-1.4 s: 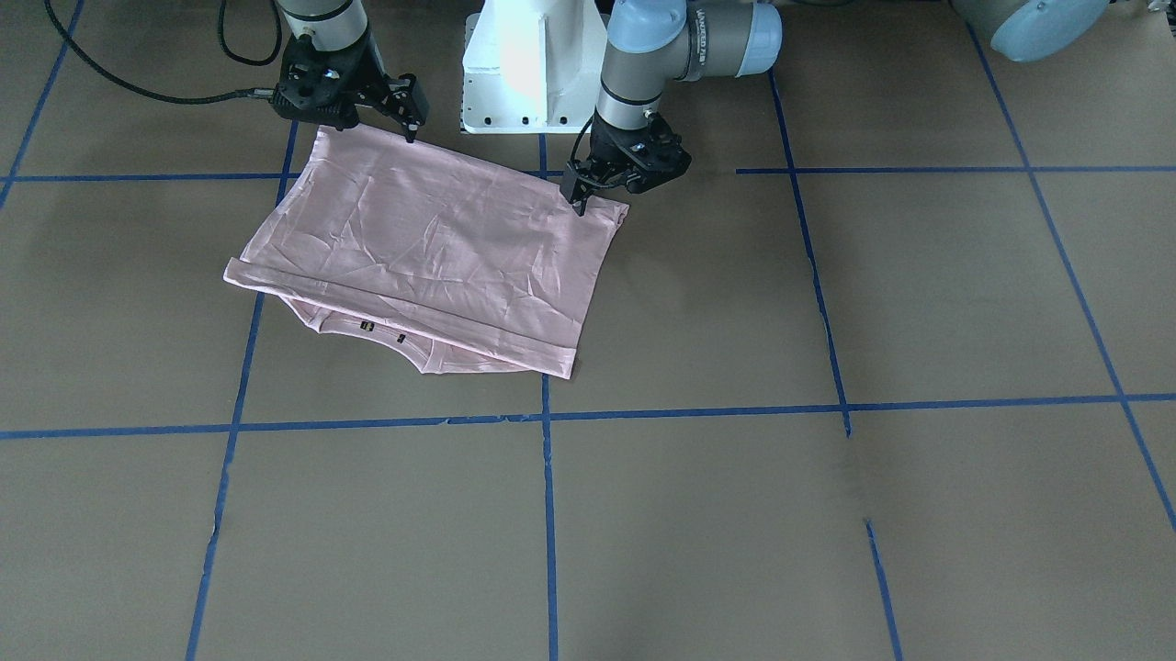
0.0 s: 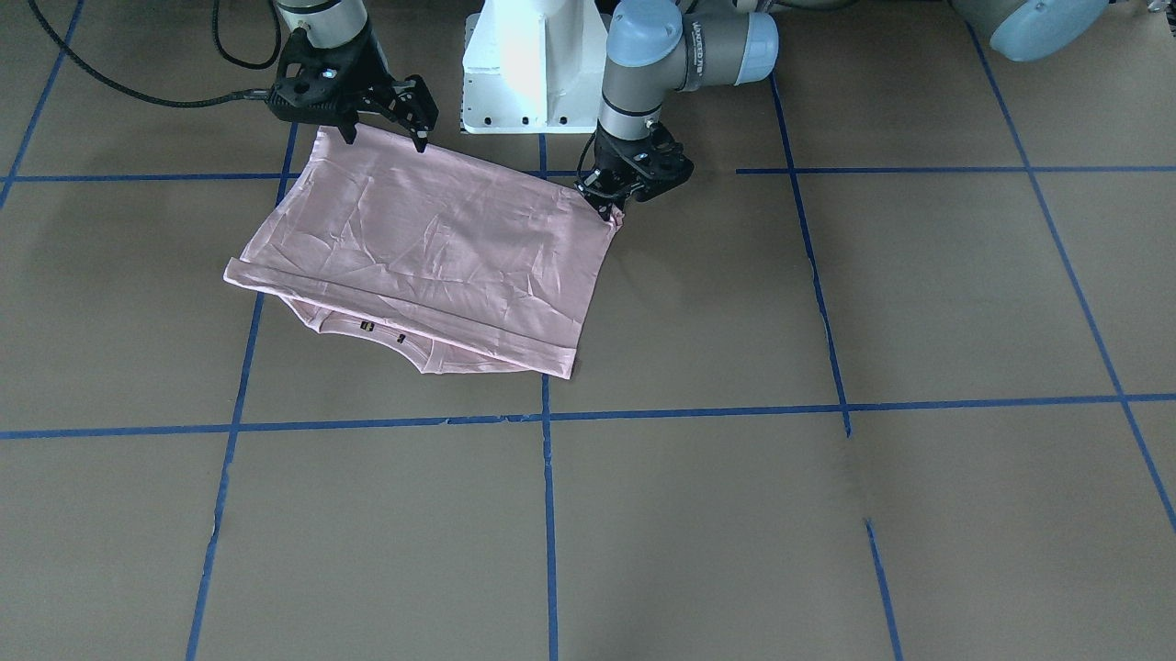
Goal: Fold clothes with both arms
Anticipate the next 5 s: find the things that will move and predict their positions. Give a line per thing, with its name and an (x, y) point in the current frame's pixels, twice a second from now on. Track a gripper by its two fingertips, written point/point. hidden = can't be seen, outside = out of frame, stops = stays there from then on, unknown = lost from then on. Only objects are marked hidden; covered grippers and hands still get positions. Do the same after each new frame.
pink shirt: (435, 255) (457, 273) (478, 291) (499, 316) (517, 358) (530, 387) stops
robot's left gripper: (617, 212)/(601, 220) (619, 229)/(618, 230) (660, 282)/(659, 283) (670, 374)/(669, 374) (667, 476)/(665, 477) (631, 538)/(630, 538) (651, 546)/(619, 552) (703, 463)/(643, 474) (719, 323)/(672, 345) (679, 229)/(640, 258) (662, 205)/(625, 236)
robot's right gripper: (421, 147)/(356, 140) (419, 148)/(354, 141) (420, 150)/(354, 143) (424, 150)/(359, 146) (422, 155)/(356, 149) (422, 159)/(357, 153) (426, 174)/(360, 168) (444, 179)/(377, 175) stops

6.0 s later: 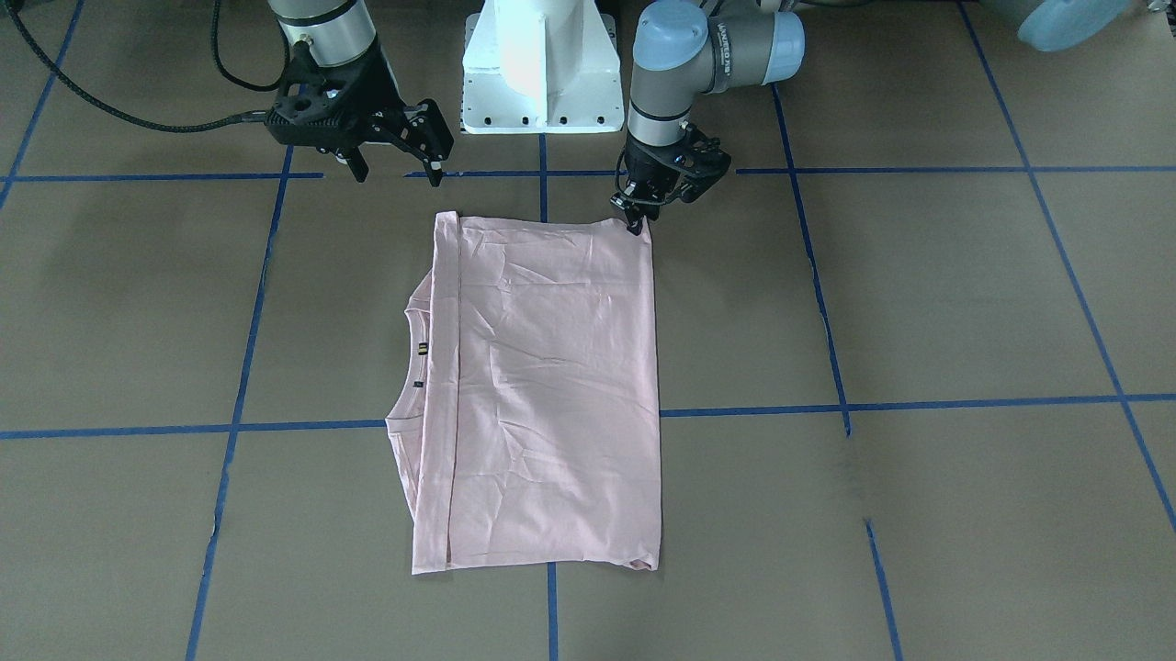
robot's right gripper: (436, 181)/(367, 177) (435, 181)/(367, 177) (441, 182)/(377, 171) (466, 201)/(411, 178) (503, 254)/(459, 225) (501, 258)/(458, 226) (496, 257)/(454, 225) (488, 257)/(447, 224) (487, 254)/(451, 226) (482, 249)/(463, 234) (477, 243)/(474, 241)

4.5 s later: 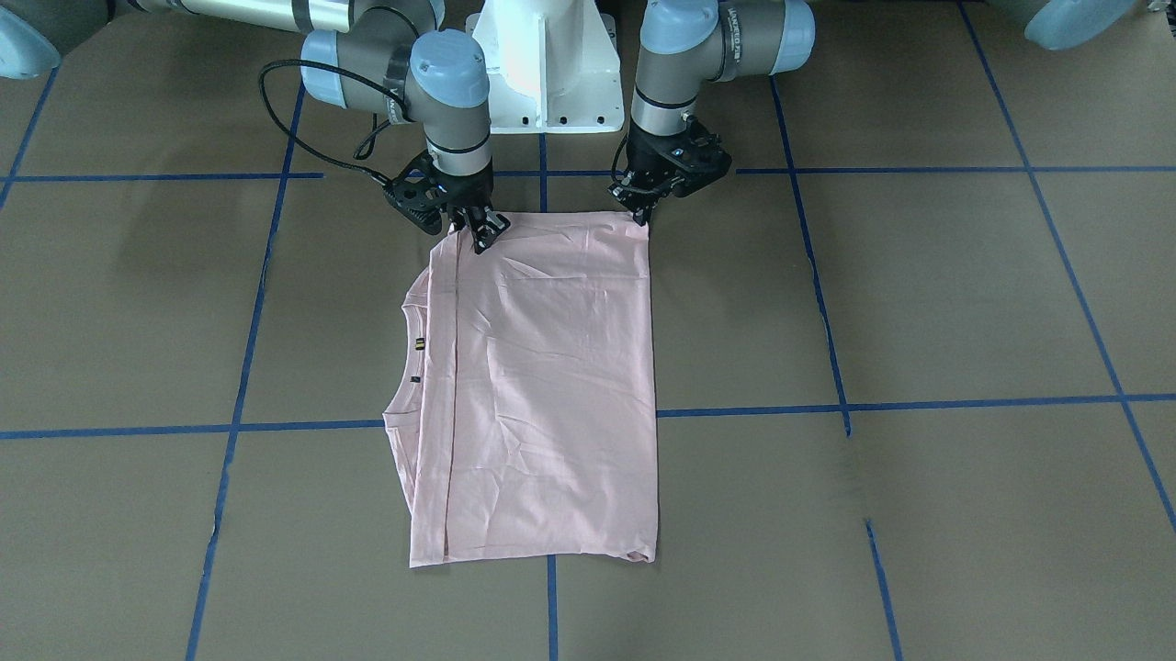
pink shirt: (531, 387) (529, 384) (528, 377) (531, 340) (536, 334) (542, 329) (547, 323) (543, 347) (538, 369) stops
robot's left gripper: (641, 224)/(640, 224) (640, 223)/(639, 224) (631, 204)/(630, 204) (630, 158)/(629, 159) (639, 108)/(638, 108) (642, 145)/(641, 145) (648, 217)/(647, 217) (657, 278)/(657, 278) (686, 387)/(664, 403) (705, 387)/(658, 417) (786, 401)/(732, 428)
robot's right gripper: (482, 249)/(463, 235) (477, 243)/(474, 241) (485, 231)/(482, 229) (475, 199)/(472, 197) (487, 158)/(484, 156) (490, 197)/(487, 195) (481, 236)/(479, 234) (479, 298)/(477, 297) (487, 446)/(470, 428) (452, 526)/(416, 475) (324, 579)/(275, 529)

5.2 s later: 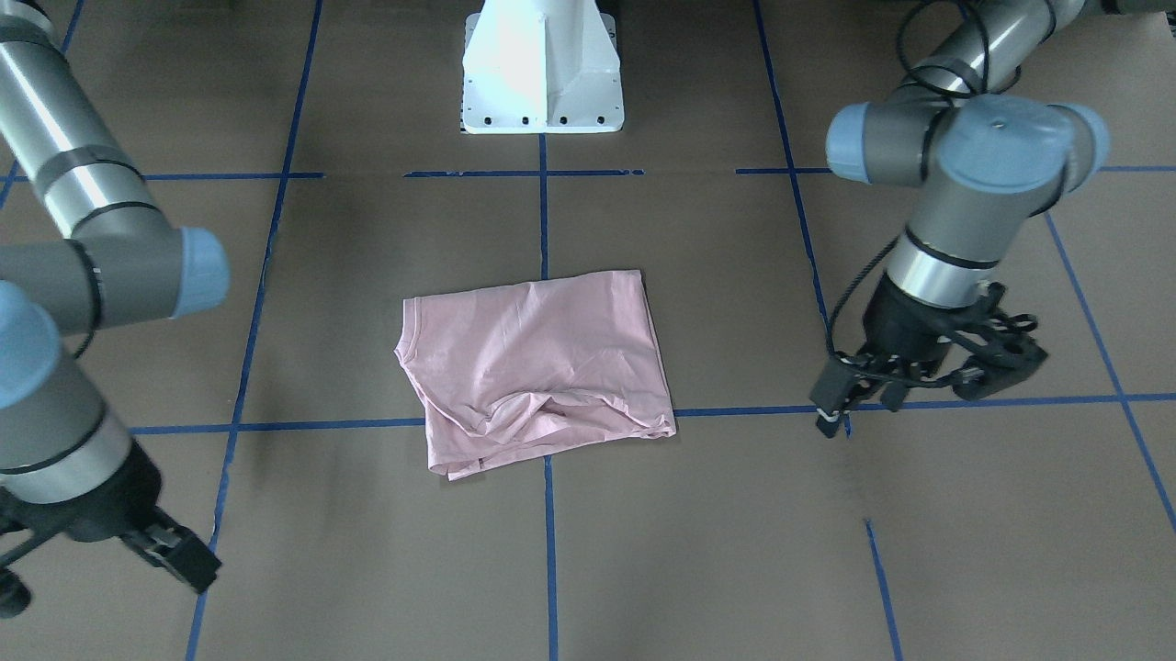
robot's left gripper: (880, 409)/(820, 431) (1172, 374)/(1087, 382) outside outside outside outside outside outside outside outside outside
robot's right gripper: (217, 584)/(155, 542) outside outside outside outside outside outside outside stops

